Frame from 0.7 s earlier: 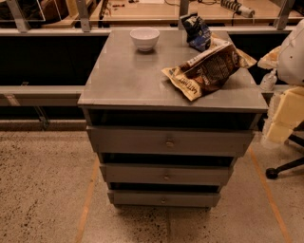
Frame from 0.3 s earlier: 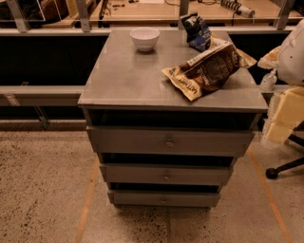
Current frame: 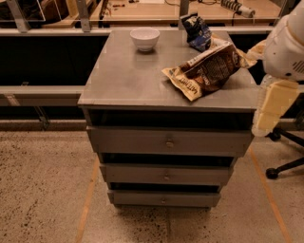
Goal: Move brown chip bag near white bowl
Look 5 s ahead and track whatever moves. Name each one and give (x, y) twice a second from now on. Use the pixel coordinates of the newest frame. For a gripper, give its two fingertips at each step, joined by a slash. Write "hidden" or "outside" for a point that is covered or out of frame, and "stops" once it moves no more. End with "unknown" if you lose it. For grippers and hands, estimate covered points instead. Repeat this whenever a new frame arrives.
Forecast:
brown chip bag: (208, 68) (208, 68) (208, 68) (208, 68) (208, 68) (208, 69) (208, 69) (206, 67) (203, 57) (198, 46) (195, 38)
robot gripper with yellow fingers: (259, 133)/(248, 53) (247, 103)/(221, 38) (245, 92)/(212, 33) (245, 92)/(212, 35) (241, 93)/(210, 38) (234, 89)/(209, 44) (227, 86)/(207, 50) (221, 78)/(206, 52) (215, 61)/(207, 45) (211, 46)/(208, 37) (210, 40)/(207, 31)

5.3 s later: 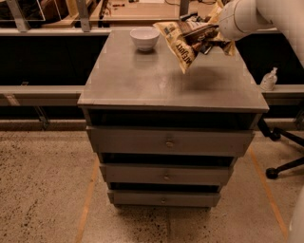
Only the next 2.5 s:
brown chip bag: (194, 36) (180, 40) (167, 42) (156, 42) (151, 44) (151, 45)
robot gripper with yellow fingers: (210, 38)/(207, 29) (194, 42)/(192, 33) (181, 45)/(179, 36) (169, 44)/(167, 36) (167, 53)/(162, 29) (168, 60)/(161, 20)

